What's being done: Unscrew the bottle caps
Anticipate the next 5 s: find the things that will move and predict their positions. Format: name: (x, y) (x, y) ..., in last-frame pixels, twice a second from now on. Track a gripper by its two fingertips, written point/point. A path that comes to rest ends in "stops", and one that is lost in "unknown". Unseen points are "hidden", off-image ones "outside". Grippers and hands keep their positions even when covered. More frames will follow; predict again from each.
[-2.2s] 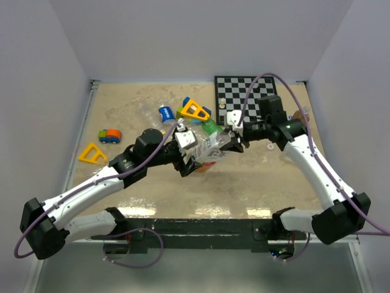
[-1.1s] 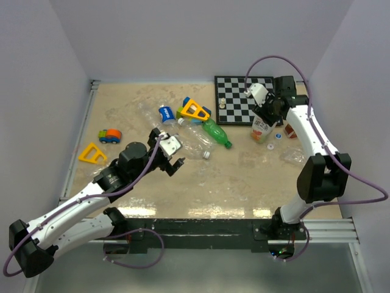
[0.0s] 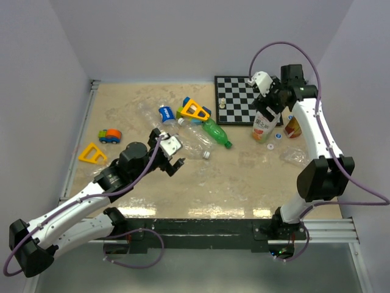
clear unlabelled plastic bottle: (190, 147) (190, 147) (190, 147) (190, 147) (190, 147) (190, 148) (190, 150) (190, 156) stops
robot's left gripper: (170, 138)/(184, 157) (170, 138)/(185, 158) (179, 149)/(184, 171) (187, 135)/(185, 156) (190, 136)/(187, 154) (189, 140)/(185, 156) (187, 151)/(187, 156) (187, 157)/(189, 166) (188, 159)/(191, 168) stops
robot's right gripper: (265, 115)/(277, 99) (261, 103)/(278, 81) (241, 160)/(241, 135) (240, 165)/(239, 140) (240, 166)/(239, 141) (240, 166)/(239, 142) (240, 166)/(239, 142) (240, 165)/(239, 141) (218, 158)/(217, 140) (211, 157)/(211, 143) (211, 156)/(211, 142)

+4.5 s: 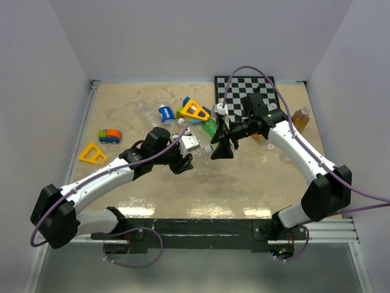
white bottle cap with blue top: (208, 149) (208, 149) (209, 150) (212, 156) (213, 156) (212, 156) (210, 152) (209, 152) (210, 152) (213, 158) (213, 159)
robot's left gripper: (189, 158)/(193, 166) (190, 157)/(193, 166) (190, 158)/(194, 167) (193, 161)/(195, 171) (197, 155)/(198, 166) (192, 158)/(194, 169) (191, 154)/(194, 165) (191, 154)/(194, 164) (193, 156)/(195, 166) (195, 159)/(196, 170) (194, 161)/(195, 171)
robot's right gripper: (211, 157)/(211, 143) (211, 156)/(211, 142) (210, 152)/(210, 147) (215, 158)/(212, 152) (219, 159)/(214, 147) (223, 158)/(223, 137) (213, 156)/(216, 143) (211, 153)/(212, 148) (214, 154)/(213, 148) (219, 160)/(214, 147) (219, 162)/(219, 141)

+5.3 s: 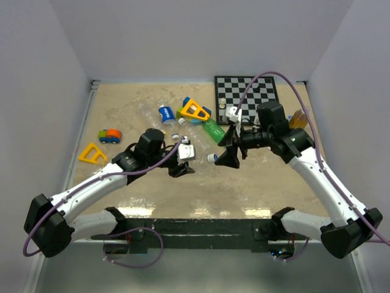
robot's right gripper: (215, 162)/(218, 145) (211, 159)/(215, 148) (211, 158)/(213, 153) (215, 157)/(213, 149) (218, 161)/(212, 139) (217, 166)/(220, 148) (210, 159)/(214, 148) (213, 159)/(214, 154) (218, 154)/(215, 148) (220, 167)/(212, 144) (217, 166)/(220, 144)

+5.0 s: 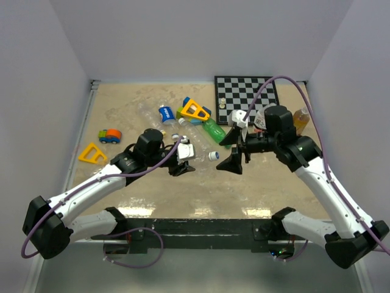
robot's right gripper: (217, 166)/(220, 144) (212, 161)/(217, 148) (214, 158)/(214, 155) (217, 153)/(215, 147) (220, 161)/(212, 142) (220, 162)/(223, 138) (213, 159)/(217, 146) (214, 156)/(215, 152) (216, 157)/(214, 150) (217, 160)/(212, 143) (217, 166)/(217, 147)

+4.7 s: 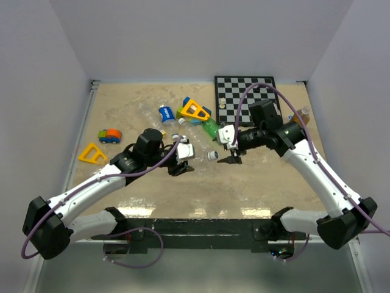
white bottle cap with blue top: (213, 156) (213, 156) (212, 157) (213, 156) (215, 154) (216, 159) (220, 166) (224, 174) (226, 178) (223, 173) (219, 172)
robot's right gripper: (218, 161)/(213, 141) (214, 164)/(217, 148) (213, 157)/(213, 154) (217, 156)/(215, 150) (220, 154)/(217, 148) (220, 161)/(217, 155) (227, 166)/(223, 149) (223, 168)/(221, 151) (216, 171)/(211, 155) (213, 164)/(211, 155) (213, 162)/(211, 154)

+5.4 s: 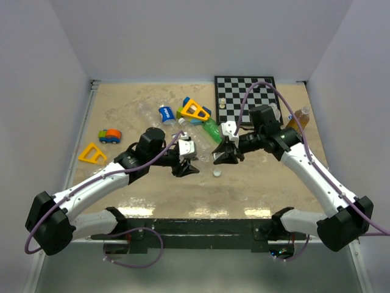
clear unlabelled plastic bottle: (196, 158) (224, 150) (258, 143) (271, 144) (273, 144) (272, 144) (256, 148) (237, 152) (231, 150) (227, 149) (225, 148)
robot's left gripper: (198, 160)/(199, 170) (185, 141)/(193, 164) (180, 137)/(191, 160) (181, 138)/(191, 161) (182, 139)/(192, 162) (183, 140)/(192, 163) (203, 152)/(206, 174) (231, 147)/(230, 168) (235, 147)/(235, 162) (233, 151)/(233, 163) (229, 150)/(230, 161)
robot's right gripper: (214, 160)/(213, 154) (236, 148)/(236, 141) (271, 147)/(273, 141) (279, 150)/(281, 144) (281, 146)/(284, 140) (278, 145)/(281, 139) (254, 153)/(255, 147) (246, 154)/(246, 148) (244, 152)/(244, 145) (241, 152)/(241, 145) (234, 158)/(234, 135)

